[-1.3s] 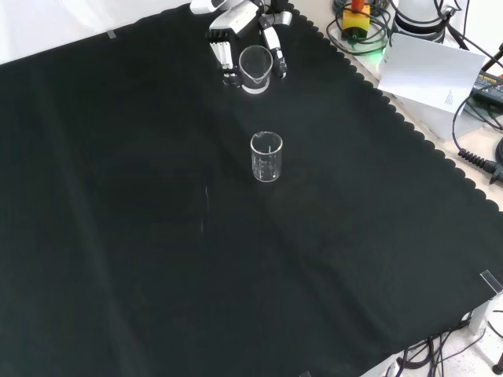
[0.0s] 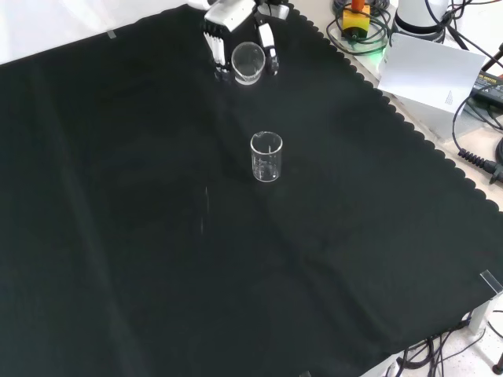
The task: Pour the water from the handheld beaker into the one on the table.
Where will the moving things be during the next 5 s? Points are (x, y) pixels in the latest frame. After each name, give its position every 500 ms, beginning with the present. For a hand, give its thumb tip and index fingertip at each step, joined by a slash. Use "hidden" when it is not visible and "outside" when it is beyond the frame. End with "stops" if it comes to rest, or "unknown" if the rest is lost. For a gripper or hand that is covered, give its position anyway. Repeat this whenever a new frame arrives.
clear glass beaker: (248, 64) (254, 81) (260, 99) (261, 103) (261, 106) (262, 109) (263, 110) (265, 111) stops
five-fingered robot hand: (273, 71)/(225, 77) (279, 87)/(231, 95) (284, 104)/(237, 113) (285, 106)/(238, 116) (286, 108)/(239, 119) (287, 110)/(240, 122) (288, 111)/(242, 124) (289, 113)/(244, 127) stops

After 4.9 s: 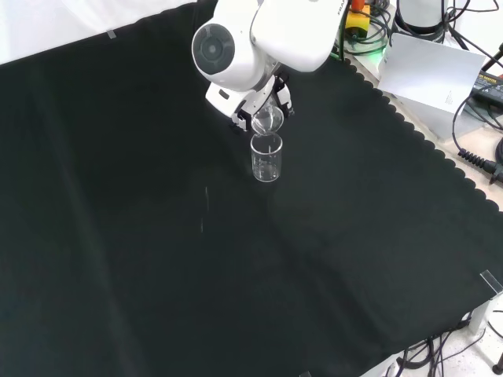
five-fingered robot hand: (291, 113)/(244, 129) (291, 115)/(245, 130) (291, 114)/(245, 130) (292, 113)/(245, 130) (292, 114)/(245, 131) (292, 114)/(246, 132) (293, 115)/(248, 133) (295, 115)/(250, 133) (295, 114)/(249, 132) (292, 111)/(246, 127) (288, 103)/(242, 119)

